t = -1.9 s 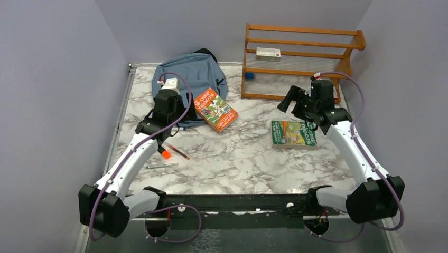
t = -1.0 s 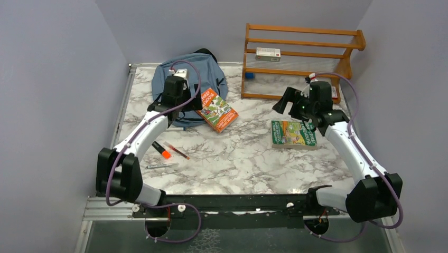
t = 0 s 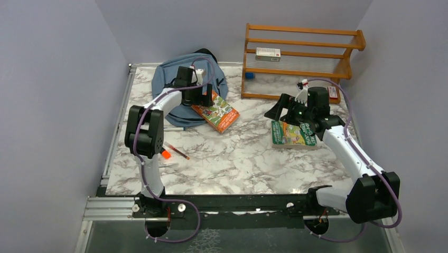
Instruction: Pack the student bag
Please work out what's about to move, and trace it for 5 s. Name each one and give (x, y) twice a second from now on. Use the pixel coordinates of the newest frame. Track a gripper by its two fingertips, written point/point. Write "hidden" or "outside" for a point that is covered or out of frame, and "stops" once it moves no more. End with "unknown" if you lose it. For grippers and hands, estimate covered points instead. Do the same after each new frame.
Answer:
blue backpack: (190, 88) (190, 88) (190, 88) (190, 88) (190, 88) (190, 88) (189, 87) (191, 85) (208, 102) (228, 122) (230, 129)
orange book: (216, 111) (239, 122) (251, 127) (251, 127) (251, 127) (251, 127) (251, 127) (251, 127) (251, 127) (251, 127) hidden
robot's left gripper: (197, 102)/(212, 104) (226, 121)/(240, 127) (222, 110)/(237, 117) (202, 104)/(219, 113) (200, 110)/(214, 122) (202, 111)/(209, 118) (205, 113)/(206, 113) (211, 100)/(211, 100) (224, 114)/(224, 114) (248, 127)/(253, 130) (228, 107)/(240, 111)
robot's right gripper: (266, 114)/(280, 118) (266, 119)/(280, 124) (266, 120)/(280, 124) (266, 120)/(280, 125) (266, 121)/(280, 125) (266, 121)/(280, 125) (267, 121)/(281, 125) (271, 117)/(286, 123) (272, 118)/(287, 123) stops

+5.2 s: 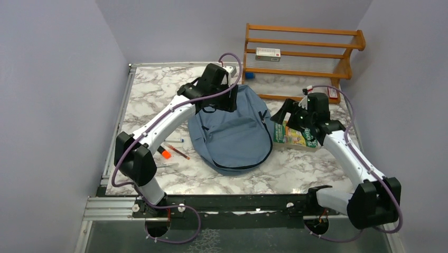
blue backpack: (231, 131) (231, 131) (231, 131) (231, 131) (231, 132) (231, 132) (231, 132) (231, 127) (232, 124) stops
robot's left gripper: (225, 105)/(236, 108) (230, 109)/(240, 111) (229, 117)/(239, 120) (230, 118)/(239, 120) (230, 119)/(239, 121) (229, 120)/(238, 122) (228, 119)/(237, 121) (229, 115)/(238, 115) (229, 112)/(238, 113) (226, 114)/(236, 115) (229, 113)/(239, 121)
robot's right gripper: (272, 118)/(286, 123) (264, 109)/(271, 111) (256, 109)/(260, 109) (256, 112)/(261, 112) (256, 113)/(258, 113) (260, 115)/(260, 115) (261, 122)/(261, 122) (264, 133)/(264, 133) (262, 147)/(262, 147) (259, 136)/(259, 136) (259, 125)/(259, 125)

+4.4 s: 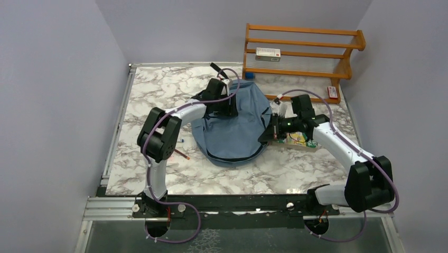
robot's left gripper: (227, 113)/(237, 114) (227, 112)/(237, 118) (244, 123)/(250, 137) (250, 120)/(257, 132) (255, 122)/(259, 129) (258, 124)/(260, 129) (260, 127)/(261, 127) (262, 127)/(262, 127) (262, 129)/(262, 129) (262, 130)/(262, 130) (261, 133)/(261, 133)
robot's right gripper: (259, 140)/(259, 140) (261, 127)/(261, 127) (254, 121)/(254, 121) (253, 123)/(253, 123) (253, 123)/(253, 123) (253, 123)/(253, 123) (254, 123)/(254, 123) (256, 121)/(257, 120) (270, 115)/(280, 119) (264, 123)/(273, 127) (263, 125)/(271, 129)

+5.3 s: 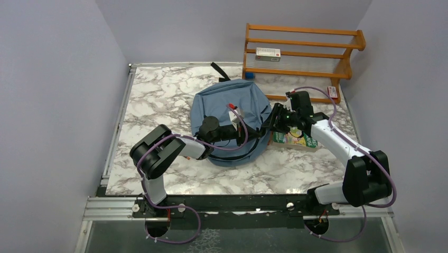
robot's left gripper: (261, 134)/(261, 134) (261, 136)/(261, 136) (255, 143)/(255, 143) (241, 148)/(241, 148) (222, 137)/(222, 137) (222, 138)/(222, 138) (224, 136)/(224, 136) stops
robot's right gripper: (262, 126)/(269, 129) (265, 128)/(265, 128) (264, 126)/(265, 126) (265, 126)/(266, 126) (267, 126)/(267, 126) (268, 124)/(270, 124) (260, 120)/(267, 118) (236, 136)/(240, 127) (235, 139)/(237, 131) (231, 146)/(232, 137) (231, 143)/(231, 139)

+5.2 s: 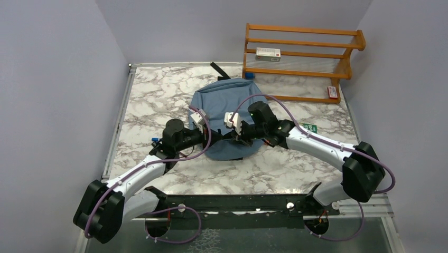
robot's left gripper: (222, 134)/(222, 134) (213, 130)/(213, 130) (197, 120)/(197, 120) (193, 116)/(193, 116) (183, 104)/(183, 104) (187, 103)/(187, 103) (189, 113)/(190, 112) (189, 122)/(192, 120) (190, 125)/(193, 123) (191, 128)/(195, 125) (193, 127)/(196, 123)
robot's right gripper: (232, 141)/(232, 141) (238, 139)/(238, 139) (242, 140)/(242, 140) (242, 147)/(242, 147) (246, 152)/(246, 152) (242, 153)/(244, 145) (217, 135)/(222, 128) (211, 144)/(217, 137) (213, 145)/(214, 144) (214, 138)/(214, 138) (218, 142)/(218, 142)

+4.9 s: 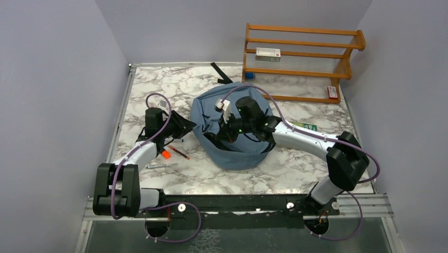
robot's left gripper: (193, 127)/(196, 123) (198, 132)/(202, 128) (206, 129)/(209, 127) (214, 136)/(216, 136) (215, 151)/(216, 150) (214, 147)/(216, 147) (206, 134)/(212, 132) (206, 137)/(213, 134) (211, 133)/(212, 132) (209, 128)/(209, 128) (203, 126)/(203, 126)
robot's right gripper: (215, 138)/(215, 138) (224, 149)/(224, 149) (223, 135)/(223, 135) (223, 134)/(223, 134) (224, 136)/(224, 136) (225, 140)/(225, 140) stops

